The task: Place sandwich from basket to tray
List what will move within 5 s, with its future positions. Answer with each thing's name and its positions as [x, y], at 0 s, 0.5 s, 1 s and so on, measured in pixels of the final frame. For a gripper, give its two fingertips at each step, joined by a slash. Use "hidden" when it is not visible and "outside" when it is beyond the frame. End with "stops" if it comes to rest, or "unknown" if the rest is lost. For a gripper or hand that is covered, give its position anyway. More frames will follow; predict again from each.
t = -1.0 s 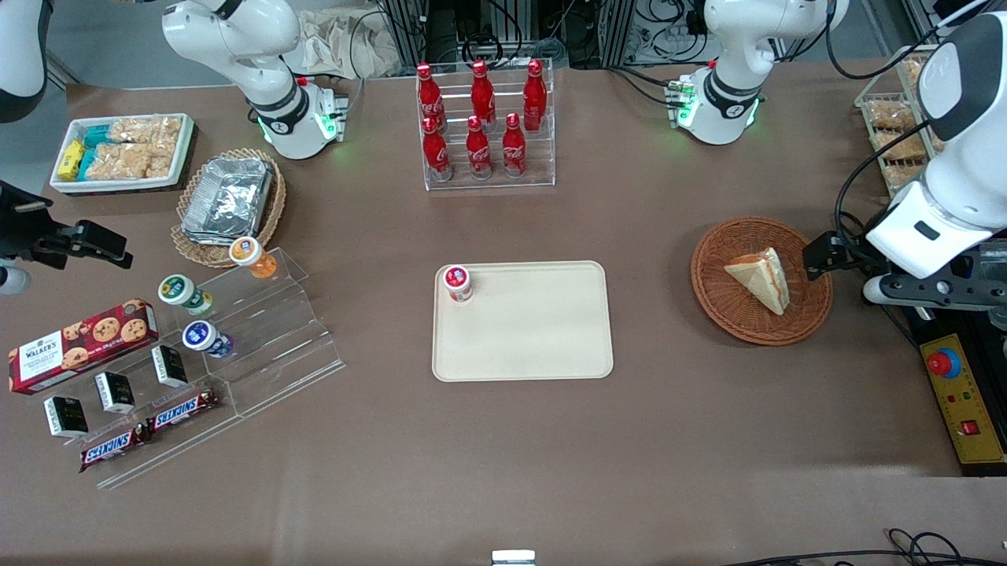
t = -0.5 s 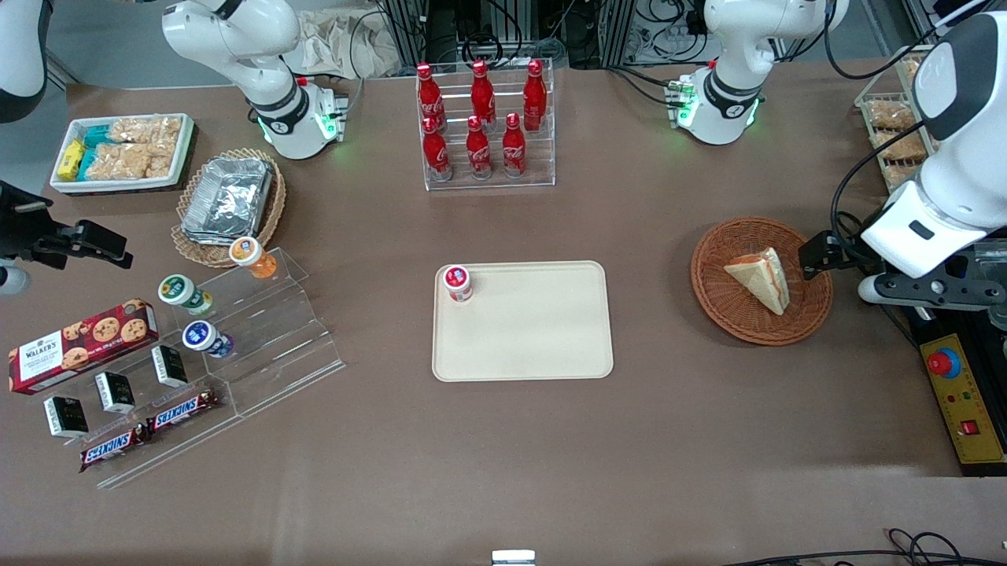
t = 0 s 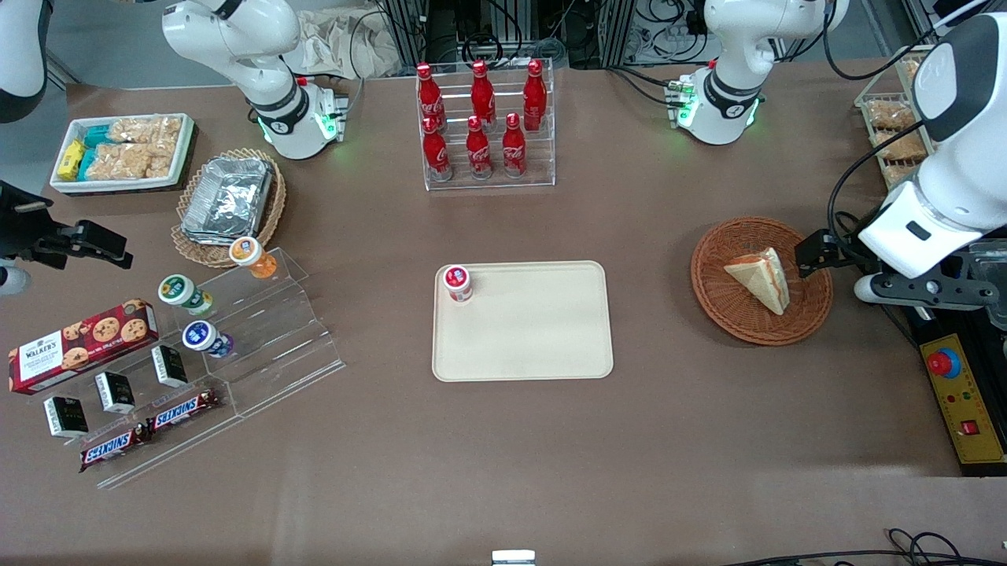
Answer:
triangular sandwich: [761, 278] [761, 278] [761, 278] [761, 278] [761, 278] [761, 278] [763, 278] [769, 279] [784, 277] [761, 284] [697, 300]
gripper: [802, 273]/[866, 278] [802, 251]/[865, 253] [781, 243]/[837, 238] [754, 259]/[794, 236] [745, 270]/[777, 245] [742, 275]/[772, 250] [748, 281]/[774, 256] [756, 280]/[767, 269] [775, 274]/[785, 263] [763, 278]/[779, 267] [662, 291]/[681, 284]

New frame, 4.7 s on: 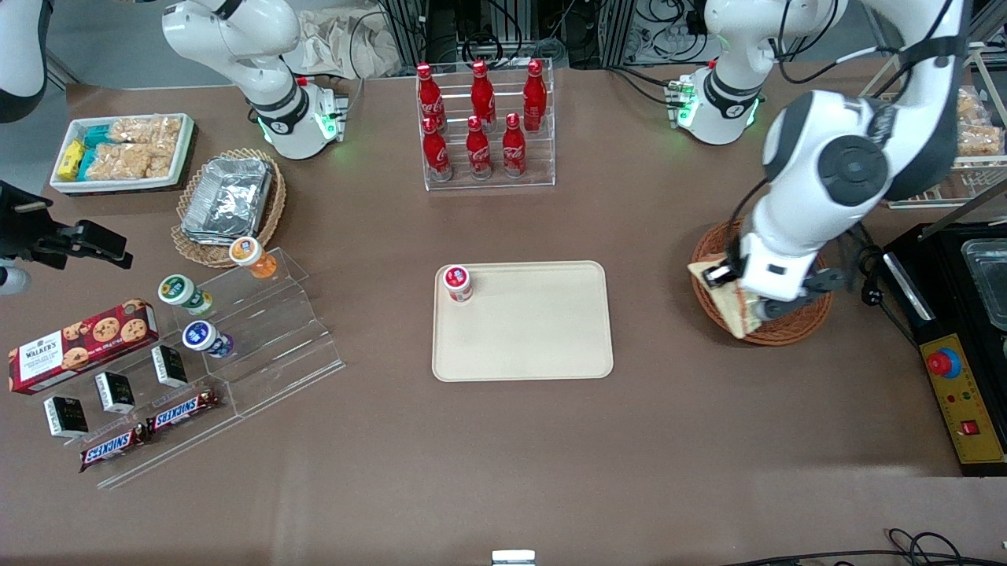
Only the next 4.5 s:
triangular sandwich: [727, 294] [673, 305] [620, 317] [586, 324] [585, 324] hidden [585, 324] stops
gripper: [717, 286]/[735, 276] [631, 299]/[650, 295] [588, 317]/[606, 316] [581, 317]/[598, 317] [572, 313]/[599, 313] [573, 320]/[618, 318] [628, 315]/[682, 314] [717, 316]/[776, 317] [834, 299]/[897, 303] [853, 286]/[919, 290]

